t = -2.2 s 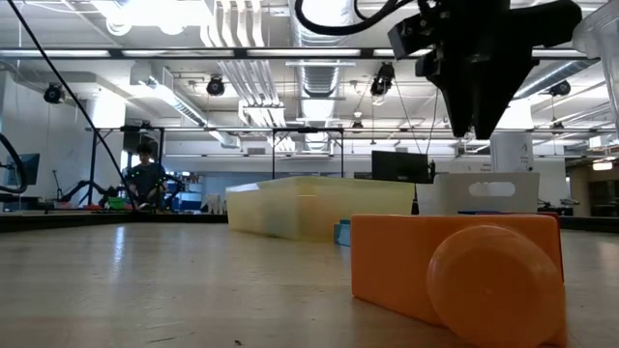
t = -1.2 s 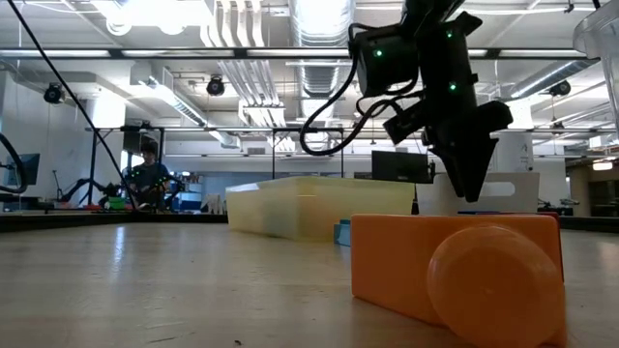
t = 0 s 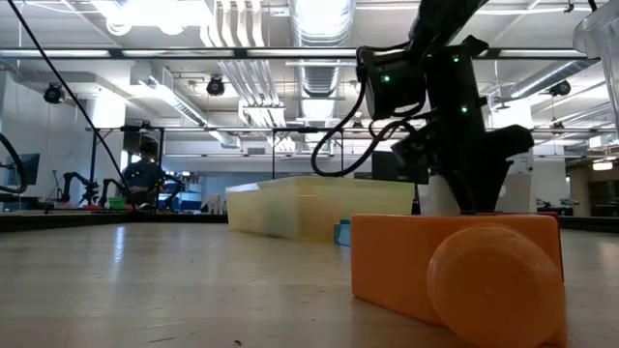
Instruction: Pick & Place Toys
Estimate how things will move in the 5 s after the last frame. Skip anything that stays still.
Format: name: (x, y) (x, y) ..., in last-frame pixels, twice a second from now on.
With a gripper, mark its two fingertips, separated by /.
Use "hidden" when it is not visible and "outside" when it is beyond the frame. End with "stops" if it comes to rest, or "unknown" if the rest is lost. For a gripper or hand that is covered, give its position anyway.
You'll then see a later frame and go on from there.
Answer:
dark blue toy block: (485, 225) (485, 225) (487, 225) (486, 207) (435, 150) (382, 143) (350, 183) (356, 204) (359, 218) stops
robot's right gripper: (484, 221)/(470, 215) (498, 238)/(478, 231) (497, 236)/(485, 232) (495, 228)/(485, 226) (448, 161)/(438, 165) (362, 126)/(358, 130) (339, 182)/(338, 183) (346, 203)/(344, 203) (356, 214)/(355, 214) stops

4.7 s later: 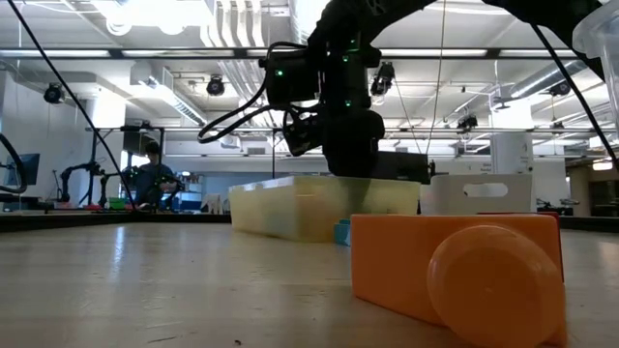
light blue toy block: (354, 233) (354, 233) (354, 233) (354, 233) (354, 233) (354, 233) (354, 233) (350, 225) (358, 188) (360, 111) (348, 95)
robot's right gripper: (354, 214)/(353, 215) (348, 202)/(353, 205) (337, 133)/(372, 149) (327, 155)/(383, 170) (316, 214)/(371, 216) (335, 237)/(384, 234) (346, 248)/(365, 247) (343, 242)/(361, 242) (335, 206)/(353, 209) (362, 117)/(376, 123) (337, 89)/(349, 93)

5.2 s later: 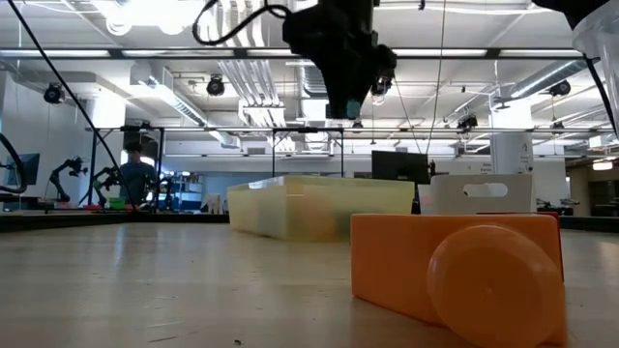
light blue toy block: (342, 108) (341, 149) (339, 189) (339, 214) (338, 217) (337, 224) stops
robot's right gripper: (340, 113)/(350, 114) (323, 176)/(333, 178) (337, 206)/(346, 206) (334, 206)/(343, 207) (331, 206)/(346, 207) (326, 205)/(352, 207) (330, 154)/(351, 171) (389, 31)/(380, 107) (596, 26)/(456, 112) (571, 129)/(453, 175) outside/(483, 242)

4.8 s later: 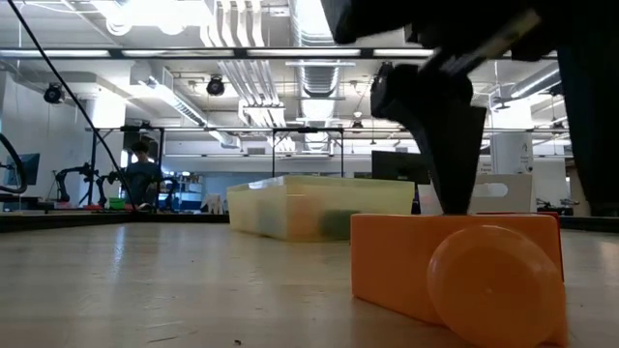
red toy block: (517, 247) (517, 247) (512, 247) (479, 192) (440, 123) (390, 101) (337, 92) (319, 108) (325, 144) (345, 194) (341, 203)
robot's right gripper: (592, 195)/(457, 211) outside/(480, 245) (567, 265)/(471, 250) (536, 265)/(507, 260) (483, 168)/(464, 169) (365, 65)/(357, 71) (336, 90)/(333, 93) (330, 108)/(330, 112) (323, 145)/(329, 147) (345, 193)/(351, 193) (343, 206)/(350, 207)

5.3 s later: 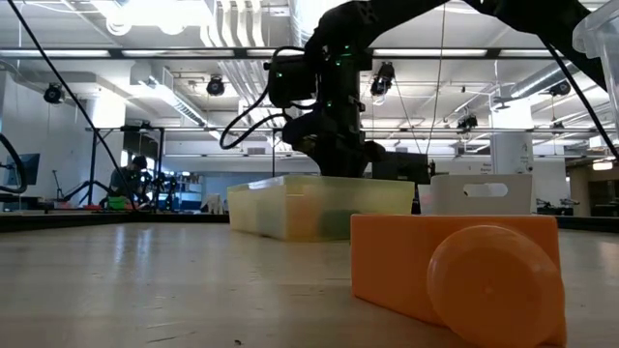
orange toy block with round knob: (462, 276) (462, 276) (462, 276) (462, 276) (462, 276) (462, 276) (462, 276) (463, 276) (463, 276) (463, 276) (482, 273)
robot's right gripper: (336, 202)/(343, 203) (331, 203)/(350, 205) (333, 190)/(355, 194) (330, 136)/(351, 147) (334, 67)/(372, 93) (379, 12)/(432, 61) (371, 43)/(422, 112) (367, 111)/(433, 168) (339, 180)/(411, 220) (386, 218)/(439, 238) (434, 283)/(472, 275)

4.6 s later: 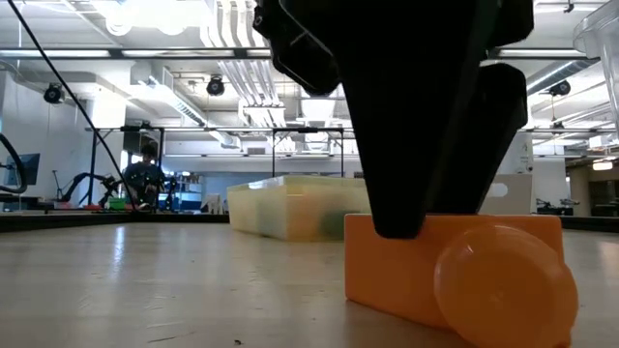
orange toy block with round knob: (463, 276) (486, 272) (490, 261) (438, 161) (385, 61) (355, 98) (325, 134) (315, 172) (315, 202) (317, 212) (317, 215)
robot's right gripper: (392, 228)/(443, 243) (435, 283)/(472, 275) (443, 275)/(462, 273) (429, 181)/(444, 194) (378, 72)/(393, 86) (327, 112)/(341, 117) (313, 137)/(324, 141) (305, 166)/(319, 170) (311, 197)/(325, 199) (310, 198)/(324, 200) (302, 196)/(329, 200)

